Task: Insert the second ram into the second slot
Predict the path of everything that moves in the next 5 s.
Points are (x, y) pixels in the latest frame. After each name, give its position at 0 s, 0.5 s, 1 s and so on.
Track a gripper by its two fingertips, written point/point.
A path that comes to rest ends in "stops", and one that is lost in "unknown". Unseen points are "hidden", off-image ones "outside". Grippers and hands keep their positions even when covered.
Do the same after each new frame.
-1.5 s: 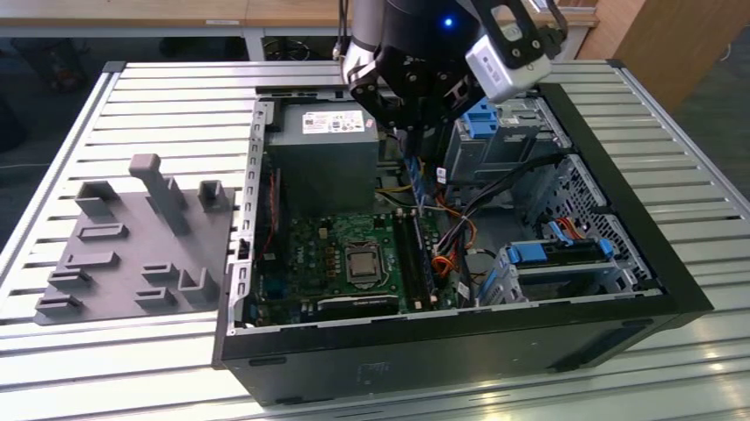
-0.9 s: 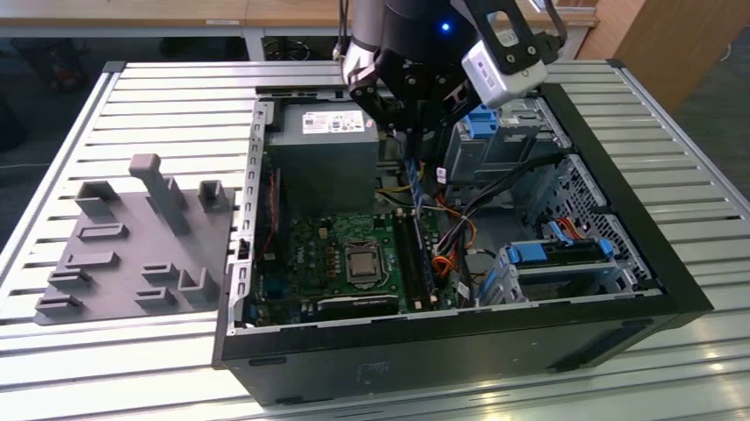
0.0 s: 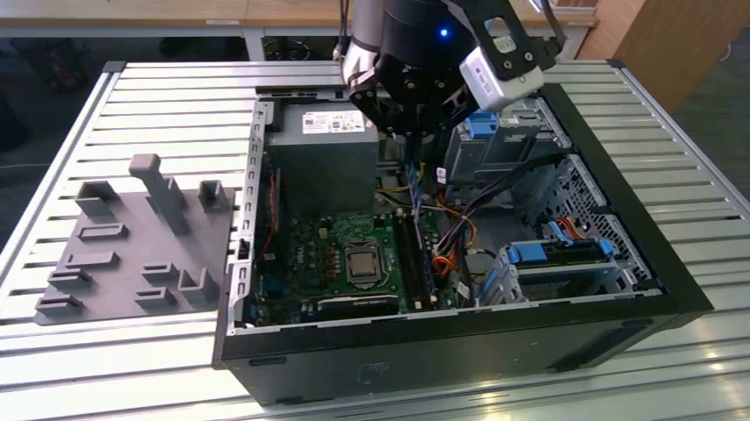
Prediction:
blue RAM stick: (413, 173) (412, 174) (412, 176) (412, 177) (411, 179) (411, 181) (410, 184) (410, 186) stops
gripper: (413, 157)/(411, 157) (413, 158)/(411, 158) (412, 159)/(411, 159) (412, 160)/(410, 160) (412, 161)/(410, 161) (411, 164)/(410, 164) (411, 167)/(409, 167) (410, 169)/(409, 169) stops

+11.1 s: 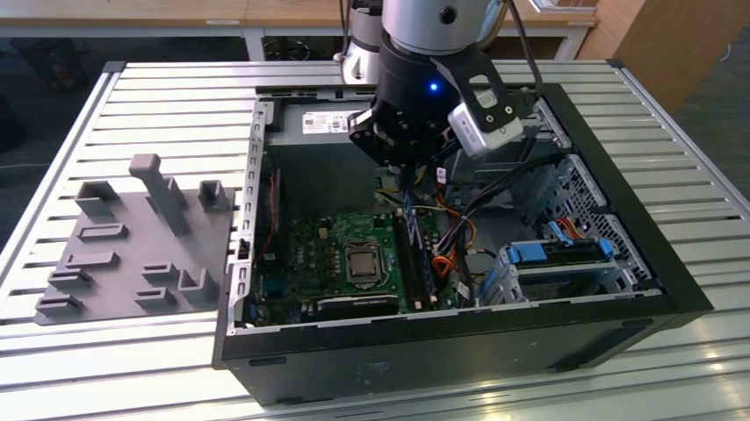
blue RAM stick: (408, 201) (408, 201) (408, 202) (408, 203) (408, 205) (408, 207) (407, 209) (407, 210) (406, 212) stops

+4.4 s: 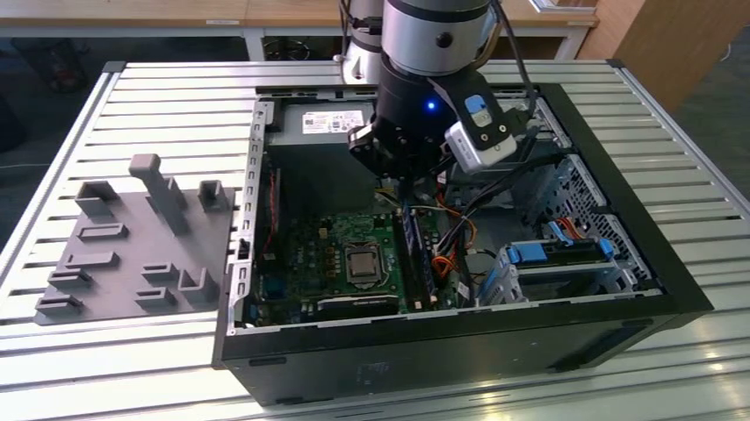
blue RAM stick: (405, 213) (405, 216) (405, 219) (405, 222) (405, 225) (405, 228) (405, 230) (406, 233) (409, 237) stops
gripper: (406, 195)/(404, 195) (406, 197)/(405, 197) (406, 199)/(404, 199) (405, 203)/(404, 203) (404, 205)/(402, 205) (403, 207)/(402, 207) (404, 211)/(402, 211) (406, 212)/(404, 213) (408, 215)/(407, 215) stops

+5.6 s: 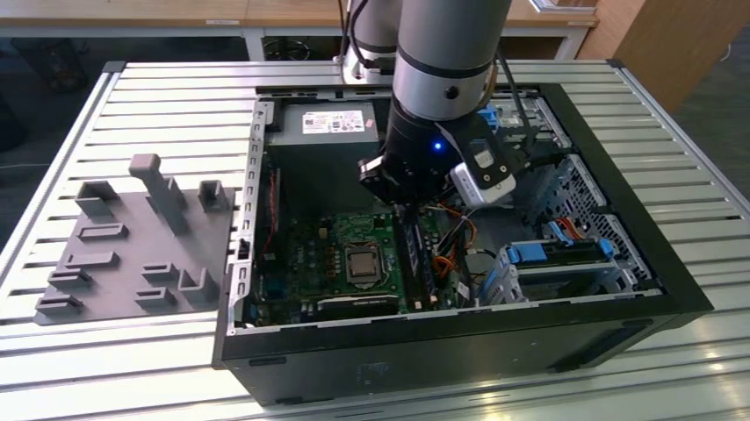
blue RAM stick: (411, 240) (413, 241) (413, 243) (413, 247) (413, 251) (413, 254) (413, 256) stops
gripper: (411, 219)/(409, 219) (412, 220)/(410, 220) (412, 222)/(411, 222) (412, 225)/(410, 225) (412, 229)/(410, 229) (411, 232)/(410, 232) (411, 235)/(410, 235) (411, 237)/(410, 238) stops

